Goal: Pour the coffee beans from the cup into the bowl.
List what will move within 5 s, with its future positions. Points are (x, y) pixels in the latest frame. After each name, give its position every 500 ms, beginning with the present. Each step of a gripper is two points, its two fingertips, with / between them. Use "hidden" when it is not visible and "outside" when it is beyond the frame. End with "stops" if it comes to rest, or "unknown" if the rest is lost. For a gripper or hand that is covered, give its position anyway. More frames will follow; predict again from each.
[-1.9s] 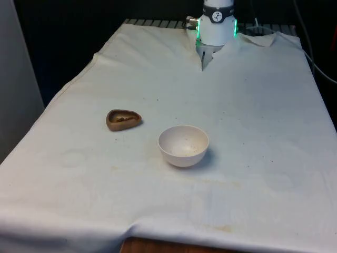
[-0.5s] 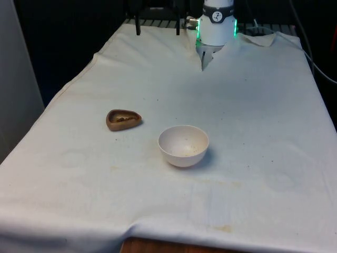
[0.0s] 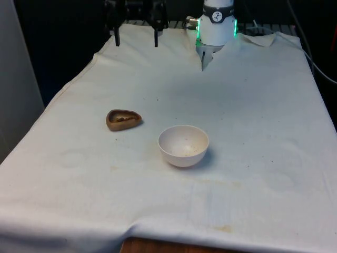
black robot gripper: (118, 45)/(156, 46) (101, 62)/(137, 64) (92, 78)/(128, 79) (83, 94)/(118, 94) (81, 106)/(115, 104) (83, 112)/(116, 109) (83, 115)/(116, 112) (82, 118)/(114, 115) (80, 119)/(113, 116) (80, 120)/(110, 116) (85, 122)/(107, 119)

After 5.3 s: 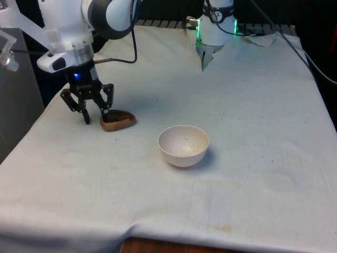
brown wooden cup: (117, 120) (111, 121) (112, 120) (117, 116) (124, 113) (130, 109) (134, 103) (137, 94) (140, 86) (146, 82) (152, 80)
black robot gripper: (88, 123)/(105, 120) (94, 123)/(100, 121) (94, 122)/(100, 120) (99, 119)/(105, 116) (105, 116)/(112, 114) (110, 111)/(117, 109) (114, 105)/(121, 104) (115, 96)/(123, 94) (119, 88)/(127, 86) (124, 83)/(132, 82) (129, 80)/(137, 80)

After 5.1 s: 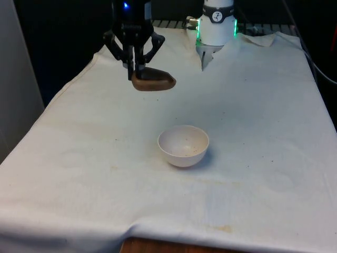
brown wooden cup: (153, 80) (153, 85) (153, 90) (154, 95) (155, 99) (156, 102) (158, 104) (160, 104) (162, 102) (164, 99) (168, 95)
black robot gripper: (130, 80)/(138, 79) (130, 83)/(139, 83) (131, 86)/(140, 86) (132, 89)/(142, 89) (134, 91)/(143, 92) (136, 92)/(145, 93) (140, 91)/(149, 94) (143, 88)/(152, 92) (147, 84)/(155, 89) (151, 80)/(158, 85) (158, 74)/(164, 80)

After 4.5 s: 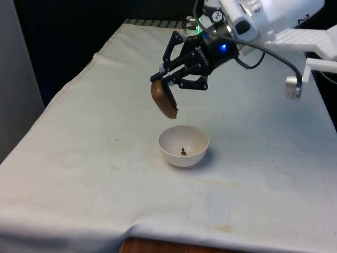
brown wooden cup: (164, 99) (168, 95) (174, 93) (180, 90) (187, 87) (195, 85) (199, 83) (199, 83) (199, 83) (196, 85) (192, 86)
coffee beans: (174, 111) (177, 115) (179, 130) (182, 144) (183, 152) stops
black robot gripper: (151, 80)/(158, 85) (158, 74)/(164, 80) (166, 70)/(172, 77) (175, 67)/(180, 73) (183, 63)/(188, 70) (193, 61)/(198, 69) (199, 59)/(203, 67) (199, 59)/(203, 67) (199, 59)/(203, 67) (196, 61)/(199, 69) (191, 62)/(194, 70)

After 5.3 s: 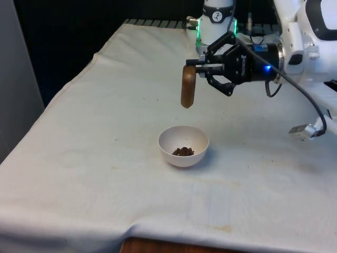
brown wooden cup: (189, 86) (178, 90) (168, 94) (159, 95) (148, 96) (138, 96) (131, 98) (127, 100) (123, 103) (119, 106) (115, 109)
black robot gripper: (187, 63)/(190, 70) (175, 67)/(179, 74) (164, 71)/(168, 77) (153, 72)/(158, 79) (140, 74)/(146, 80) (128, 76)/(136, 81) (120, 78)/(128, 83) (115, 81)/(123, 87) (110, 85)/(119, 90) (106, 90)/(114, 94) (101, 95)/(110, 98)

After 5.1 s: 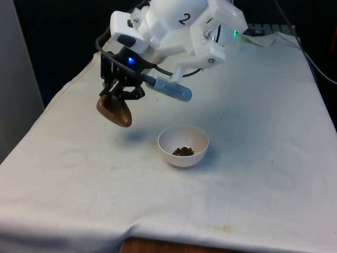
brown wooden cup: (114, 110) (113, 113) (113, 116) (114, 118) (116, 119) (119, 120) (122, 120) (125, 120) (127, 122) (127, 126) (127, 130)
black robot gripper: (101, 95)/(109, 99) (99, 100)/(107, 104) (99, 104)/(107, 108) (100, 108)/(108, 111) (102, 110)/(110, 113) (105, 113)/(112, 115) (107, 114)/(114, 116) (110, 116)/(117, 117) (111, 116)/(121, 118) (108, 113)/(127, 118) (105, 112)/(131, 119)

